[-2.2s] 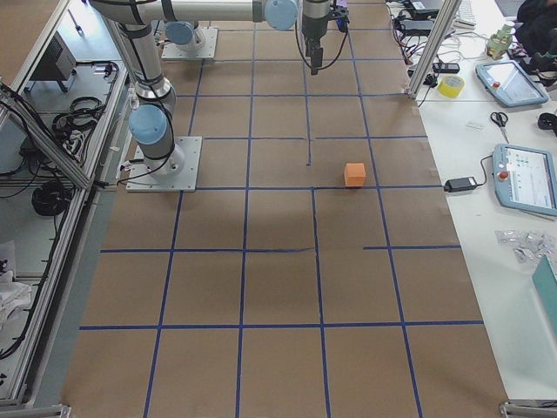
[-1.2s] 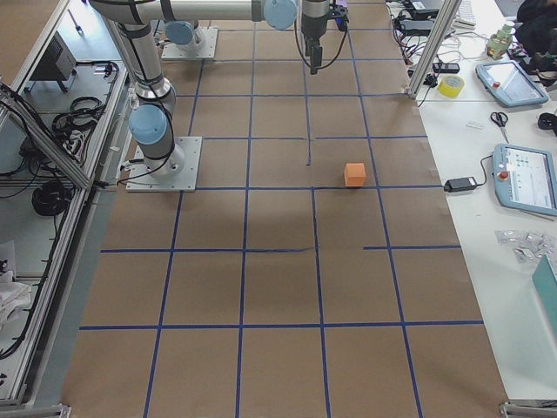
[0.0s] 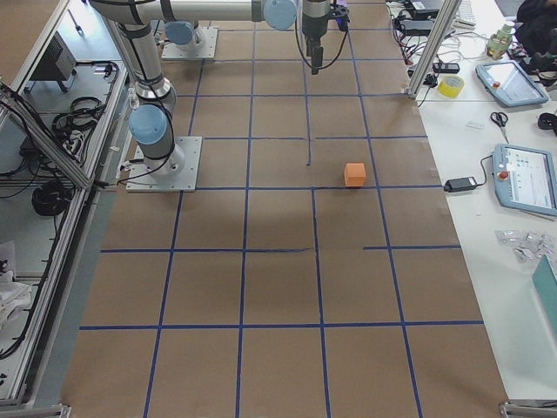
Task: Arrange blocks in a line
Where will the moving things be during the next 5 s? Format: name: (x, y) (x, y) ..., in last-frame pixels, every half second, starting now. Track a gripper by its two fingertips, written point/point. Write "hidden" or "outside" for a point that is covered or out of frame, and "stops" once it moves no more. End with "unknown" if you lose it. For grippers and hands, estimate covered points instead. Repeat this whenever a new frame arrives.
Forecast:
orange block: (355, 175) (355, 175) (355, 175) (355, 175) (355, 175) (355, 175) (355, 175) (351, 157) (345, 129) (338, 101) (332, 89)
robot's right gripper: (310, 58)/(314, 74) (312, 62)/(316, 79) (319, 81)/(324, 100) (338, 118)/(346, 137) (349, 145)/(355, 164) (355, 161)/(360, 180) (355, 165)/(357, 184) (356, 169)/(357, 183) (359, 143)/(362, 155) (345, 97)/(346, 107) (329, 78)/(329, 87)

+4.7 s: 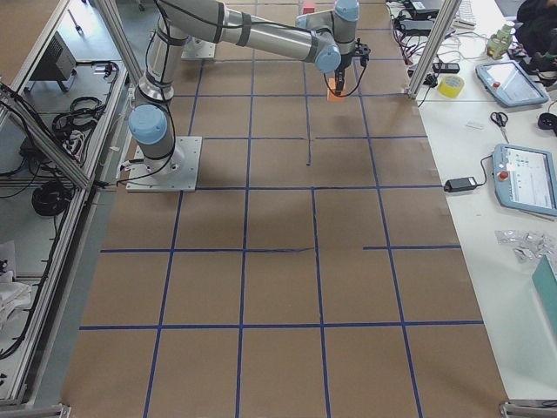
orange block: (336, 90) (330, 88) (324, 87) (319, 85) stops
robot's left gripper: outside outside outside outside outside outside outside outside outside (327, 21)/(327, 31) (330, 58)/(330, 69)
robot's right gripper: (338, 86)/(338, 96) (325, 77)/(325, 86) (320, 79)/(321, 88) (319, 81)/(320, 90) (321, 76)/(322, 89) (325, 61)/(325, 76) (329, 60)/(331, 76) (333, 64)/(334, 81) (331, 62)/(332, 80) (325, 58)/(326, 76) (320, 60)/(320, 77)

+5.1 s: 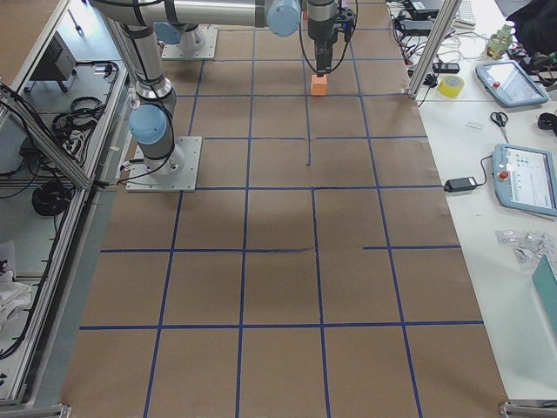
robot's left gripper: (330, 62)/(329, 73) (326, 72)/(326, 83) (323, 77)/(325, 88) (324, 77)/(326, 83) (329, 52)/(331, 58) (332, 30)/(335, 36) (332, 16)/(334, 22) (336, 5)/(338, 10) outside/(341, 5) outside/(335, 3) (331, 1)/(332, 6)

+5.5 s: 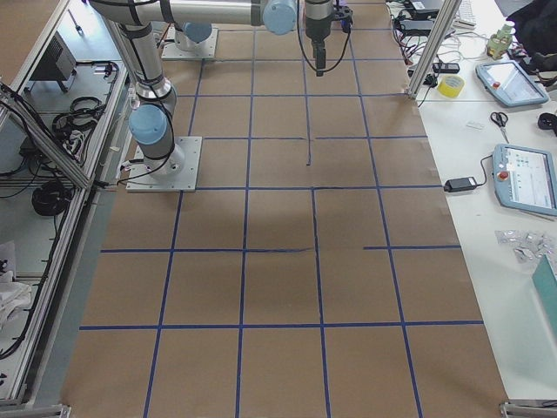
robot's left gripper: (330, 3)/(331, 8) (329, 5)/(330, 10) (328, 6)/(329, 11) (328, 6)/(329, 11) (328, 6)/(328, 11) outside/(330, 7) outside outside outside stops

